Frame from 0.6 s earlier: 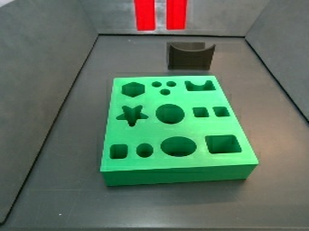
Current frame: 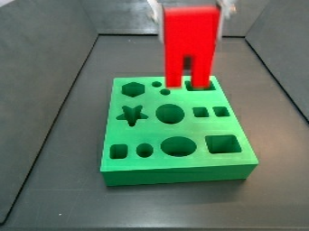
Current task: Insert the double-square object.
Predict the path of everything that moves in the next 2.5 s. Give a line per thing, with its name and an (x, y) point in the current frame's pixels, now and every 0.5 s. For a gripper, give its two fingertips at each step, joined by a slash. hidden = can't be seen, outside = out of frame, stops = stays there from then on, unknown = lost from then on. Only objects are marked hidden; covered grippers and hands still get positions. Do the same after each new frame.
red double-square peg: (190, 44) (206, 64) (217, 81) (217, 89) (216, 95) (224, 108)
green shape board: (172, 128) (172, 128) (172, 128) (172, 128) (172, 129) (180, 135)
gripper: (201, 34)/(173, 36) (218, 56)/(193, 58) (226, 77)/(204, 78) (232, 78)/(210, 79) (227, 90)/(206, 91) (235, 100)/(212, 101)

